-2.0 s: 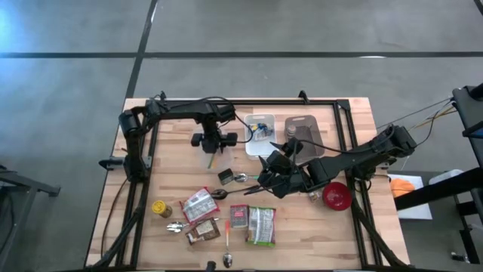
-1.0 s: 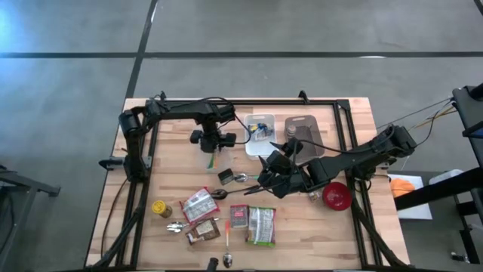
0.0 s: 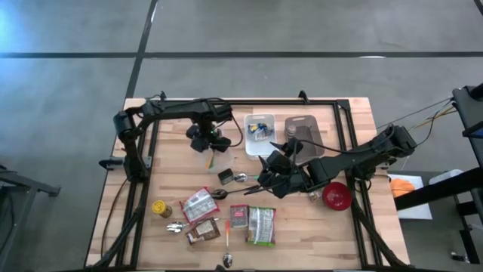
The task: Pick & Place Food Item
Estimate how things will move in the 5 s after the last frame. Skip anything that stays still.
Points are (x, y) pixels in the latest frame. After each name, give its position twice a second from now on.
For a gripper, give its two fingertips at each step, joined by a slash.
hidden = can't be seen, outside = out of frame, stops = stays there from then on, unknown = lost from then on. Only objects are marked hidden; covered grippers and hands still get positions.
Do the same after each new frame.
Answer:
robot's left gripper: (213, 152)/(207, 150) (214, 156)/(208, 154) (212, 161)/(206, 159) (213, 159)/(211, 159) (215, 156)/(213, 156) (216, 152)/(214, 152) (219, 152)/(217, 152) (218, 152)/(216, 152) (220, 153)/(213, 153) (223, 156)/(213, 158) (220, 173)/(218, 175)

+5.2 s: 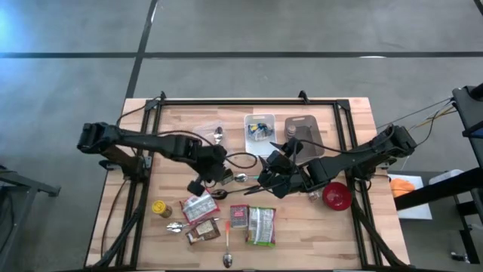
robot's left gripper: (218, 180)/(217, 181) (210, 200)/(210, 201) (217, 203)/(217, 204) (222, 204)/(222, 204) (223, 202)/(223, 203) (216, 194)/(216, 194) (190, 176)/(191, 176) (191, 177)/(191, 177) (190, 195)/(190, 197) (195, 202)/(195, 205) (192, 208)/(190, 220)

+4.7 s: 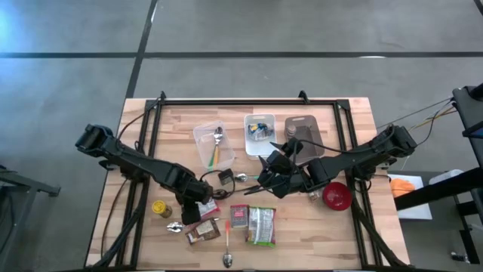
red noodle packet: (199, 206) (199, 206) (199, 206) (199, 206) (200, 207) (201, 208) (202, 209) (206, 207) (210, 205) (215, 202) (220, 202)
robot's left gripper: (192, 204)/(193, 211) (193, 212)/(188, 224) (195, 220)/(189, 230) (195, 216)/(189, 225) (194, 215)/(190, 220) (192, 221)/(192, 221) (195, 219)/(195, 219) (202, 209)/(202, 209) (207, 199)/(207, 199) (210, 202)/(210, 202) (213, 204)/(213, 204)
robot's right gripper: (260, 156)/(270, 143) (260, 156)/(270, 143) (260, 156)/(270, 143) (260, 156)/(270, 143) (260, 156)/(270, 143) (260, 156)/(270, 143) (260, 156)/(270, 143) (260, 156)/(270, 143) (252, 167)/(260, 153) (242, 209)/(240, 191) (235, 210)/(234, 193)

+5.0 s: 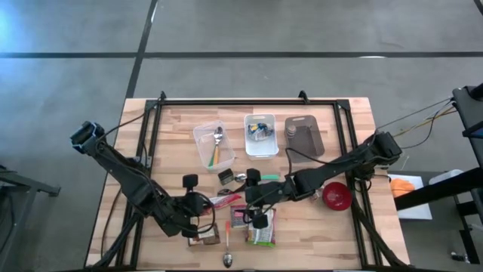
red noodle packet: (220, 202) (221, 201) (222, 204) (221, 207) (220, 209) (223, 199) (239, 153) (258, 134) (263, 136) stops
robot's left gripper: (213, 204)/(213, 204) (214, 201)/(214, 201) (211, 200)/(211, 200) (210, 200)/(210, 200) (209, 201)/(209, 202) (207, 188)/(207, 202) (198, 179)/(198, 193) stops
robot's right gripper: (235, 210)/(234, 193) (232, 211)/(231, 193) (232, 215)/(230, 199) (231, 211)/(231, 207) (232, 213)/(232, 209) (235, 200)/(235, 197) (254, 158)/(254, 157) (268, 136)/(268, 136) (274, 140)/(274, 139) (269, 133)/(269, 133) (268, 134)/(266, 128)

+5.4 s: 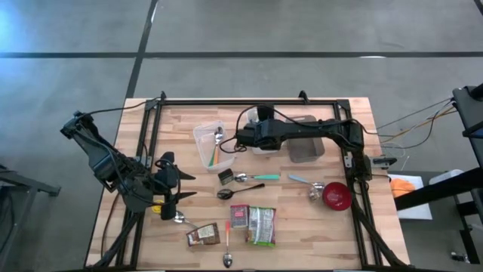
robot's left gripper: (196, 178)/(197, 192) (196, 179)/(197, 192) (196, 180)/(196, 194) (196, 180)/(196, 194) (197, 181)/(198, 194) (205, 185)/(206, 198) (207, 180)/(208, 193) (207, 177)/(209, 190) stops
robot's right gripper: (267, 122)/(266, 114) (261, 122)/(262, 113) (264, 117)/(265, 109) (261, 120)/(263, 112) (262, 131)/(265, 122) (283, 160)/(287, 152) (296, 185)/(302, 178) (311, 191)/(318, 184) (306, 198)/(313, 191) (309, 199)/(319, 188) (304, 197)/(315, 186)

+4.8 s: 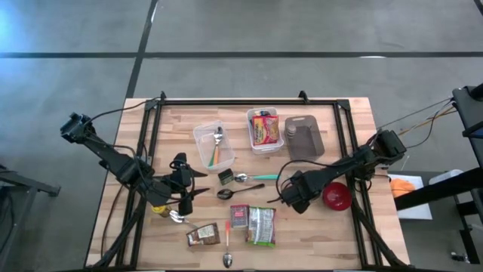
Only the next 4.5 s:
glass shaker with metal lid: (314, 194) (314, 194) (314, 194) (314, 195) hidden (264, 184) (249, 178) (239, 177) (234, 179) (230, 181)
robot's left gripper: (208, 175)/(210, 188) (208, 175)/(210, 188) (208, 175)/(210, 188) (208, 175)/(210, 188) (209, 176)/(211, 188) (211, 173)/(214, 186) (218, 165)/(221, 178) (224, 172)/(224, 186) (229, 174)/(229, 189) (229, 174)/(227, 196)
robot's right gripper: (307, 199)/(318, 188) (306, 196)/(318, 186) (306, 196)/(317, 187) (308, 195)/(314, 190) (301, 195)/(307, 191) (270, 189)/(275, 183) (244, 177)/(248, 168) (229, 176)/(232, 166) (226, 183)/(229, 172) (222, 183)/(224, 172)

